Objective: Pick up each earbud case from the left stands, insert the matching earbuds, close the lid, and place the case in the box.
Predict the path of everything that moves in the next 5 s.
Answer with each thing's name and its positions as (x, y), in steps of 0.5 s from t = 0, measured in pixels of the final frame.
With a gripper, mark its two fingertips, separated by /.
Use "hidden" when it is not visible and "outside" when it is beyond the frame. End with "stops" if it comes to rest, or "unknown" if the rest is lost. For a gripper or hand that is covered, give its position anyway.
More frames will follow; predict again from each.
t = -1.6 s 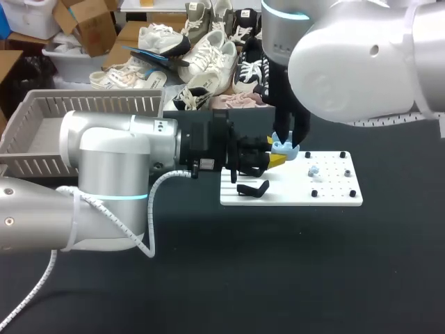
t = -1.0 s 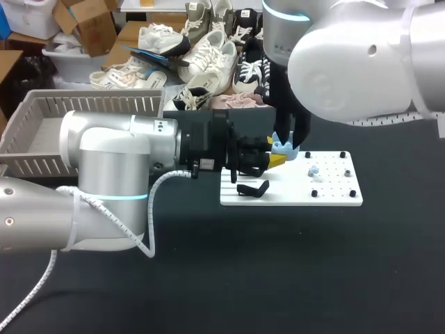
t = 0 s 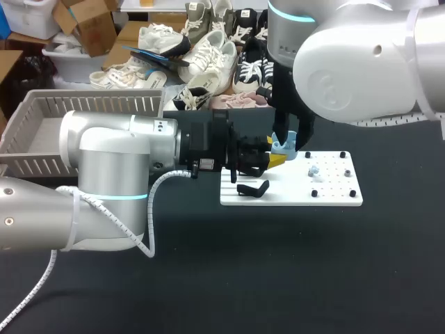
robot's right gripper: (287, 144)/(298, 149) (295, 142)/(306, 145) (319, 153)/(337, 158) (330, 170)/(346, 173) (328, 171)/(341, 175) (323, 165)/(336, 169) (316, 167)/(329, 172) (311, 167)/(324, 172) (308, 170)/(320, 175) stops

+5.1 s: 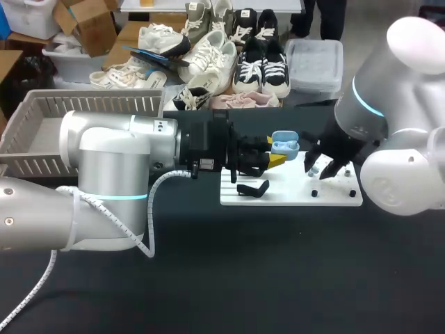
light blue earbud: (314, 170) (314, 170) (314, 170) (314, 170) (319, 169) (332, 169) (340, 177) (341, 191) hidden hidden hidden
robot's right gripper: (310, 171)/(321, 176) (309, 172)/(318, 176) (311, 172)/(318, 175) (312, 172)/(317, 175) (316, 169)/(322, 172) (327, 169)/(333, 171) (341, 177)/(348, 177) (336, 189)/(343, 188) (330, 187)/(337, 185) (315, 159)/(322, 156) (296, 145)/(303, 142)

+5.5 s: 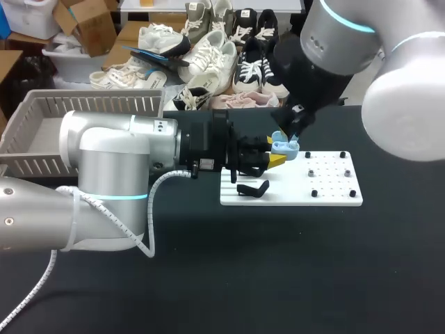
light blue earbud: (289, 138) (287, 139) (285, 141) (283, 144) stops
robot's right gripper: (288, 137)/(294, 133) (285, 136)/(291, 133) (284, 140)/(290, 137) (281, 142)/(287, 139) (280, 142)/(286, 139) (280, 143)/(285, 140) (280, 143)/(285, 140) (280, 141)/(286, 137) (281, 142)/(286, 139) stops

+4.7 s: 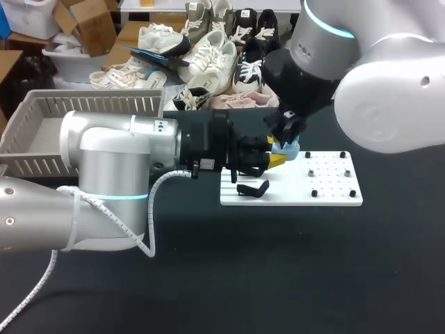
robot's right gripper: (281, 144)/(286, 140) (281, 144)/(286, 141) (280, 144)/(286, 141) (280, 143)/(286, 140) (280, 143)/(288, 139) (279, 137)/(291, 131) (289, 120)/(303, 114) (289, 119)/(304, 115) (285, 129)/(298, 125) (287, 133)/(300, 129) (296, 124)/(310, 121)

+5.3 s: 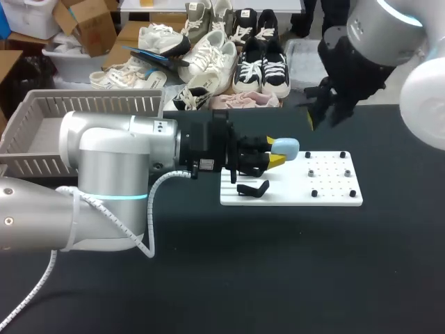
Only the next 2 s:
light blue earbud case: (285, 149) (261, 131) (199, 106) (143, 109) (132, 115)
robot's left gripper: (282, 147)/(284, 157) (258, 130)/(260, 139) (195, 106)/(198, 115) (140, 109)/(143, 117) (129, 116)/(132, 123)
robot's right gripper: (314, 125)/(330, 123) (326, 142)/(342, 141) (325, 146)/(342, 146) (311, 147)/(327, 148) (295, 147)/(311, 147)

